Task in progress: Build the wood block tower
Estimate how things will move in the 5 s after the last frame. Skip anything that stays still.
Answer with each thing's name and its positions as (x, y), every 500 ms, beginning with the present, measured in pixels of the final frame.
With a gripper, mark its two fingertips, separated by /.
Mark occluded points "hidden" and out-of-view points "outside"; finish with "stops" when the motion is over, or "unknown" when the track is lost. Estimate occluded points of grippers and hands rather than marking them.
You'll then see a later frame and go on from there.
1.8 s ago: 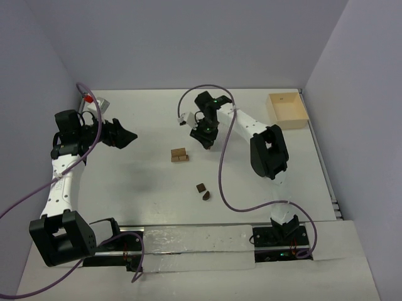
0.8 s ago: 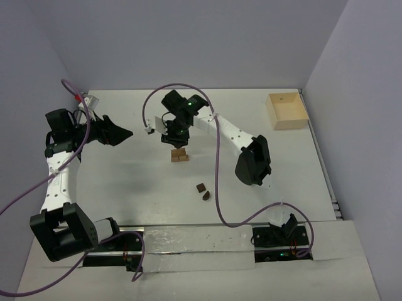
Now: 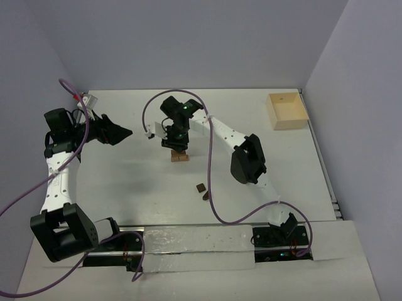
right gripper: (175, 150)/(183, 149) (175, 150)/(183, 150) (175, 151)/(183, 150) (175, 153)/(183, 152) (175, 154)/(183, 152) (167, 156)/(186, 156) (167, 146)/(189, 151) (201, 178)/(212, 168) (200, 183)/(211, 174) (199, 188)/(210, 179) (198, 190)/(208, 183)

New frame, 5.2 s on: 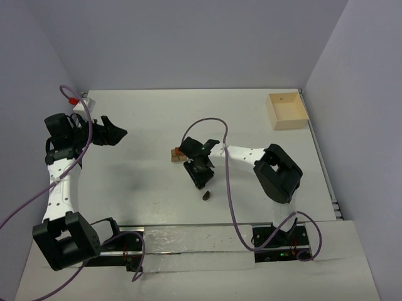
right gripper: (199, 188)/(205, 183) (182, 147)/(190, 149) (179, 141)/(187, 140) (177, 145)/(185, 144) (176, 148)/(184, 147) (175, 150)/(184, 150) (175, 150)/(184, 150) (175, 150)/(184, 150) (175, 151)/(184, 150) (168, 153)/(185, 153) (181, 134)/(198, 136)

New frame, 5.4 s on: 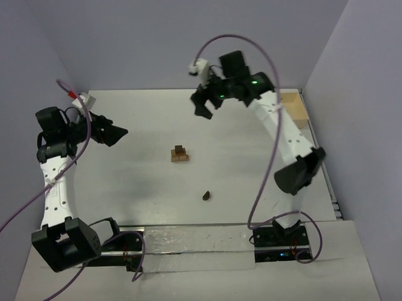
left gripper: (128, 130)/(126, 133) (181, 173)/(179, 163) (190, 189)/(192, 179) (199, 206)/(205, 196) (202, 203)/(207, 196) (196, 183)/(199, 179) (175, 141)/(178, 137) (170, 140)/(171, 135) (169, 142)/(170, 137) (163, 145)/(163, 140) (154, 150)/(154, 145)
right gripper: (197, 114)/(210, 118) (237, 127)/(249, 132) (255, 130)/(263, 133) (274, 132)/(277, 134) (277, 133)/(279, 134) (272, 133)/(274, 135) (257, 135)/(260, 136) (255, 134)/(257, 136) stops

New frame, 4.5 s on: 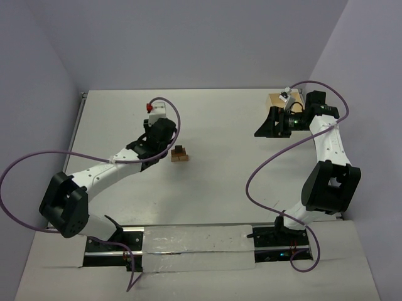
left gripper: (164, 145)/(164, 140) (154, 150)/(154, 145) (151, 151)/(150, 146) (147, 152)/(156, 146) (135, 150)/(153, 149) (135, 148)/(151, 149) (140, 151)/(152, 148) (141, 152)/(152, 148) (143, 151)/(151, 147) (140, 136)/(148, 134) (155, 137)/(164, 136)

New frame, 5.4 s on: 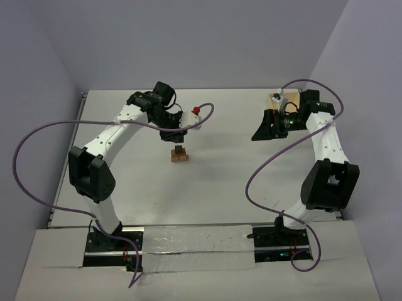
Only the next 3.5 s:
left gripper: (172, 142)/(180, 142) (173, 144)/(182, 144) (174, 146)/(183, 146) (174, 147)/(183, 146) (173, 147)/(184, 146) (170, 148)/(187, 144) (155, 147)/(170, 140) (128, 144)/(133, 136)
right gripper: (251, 139)/(254, 140) (251, 139)/(254, 140) (251, 139)/(254, 140) (251, 139)/(254, 140) (251, 139)/(254, 140) (251, 139)/(254, 140) (252, 139)/(257, 140) (252, 139)/(264, 140)

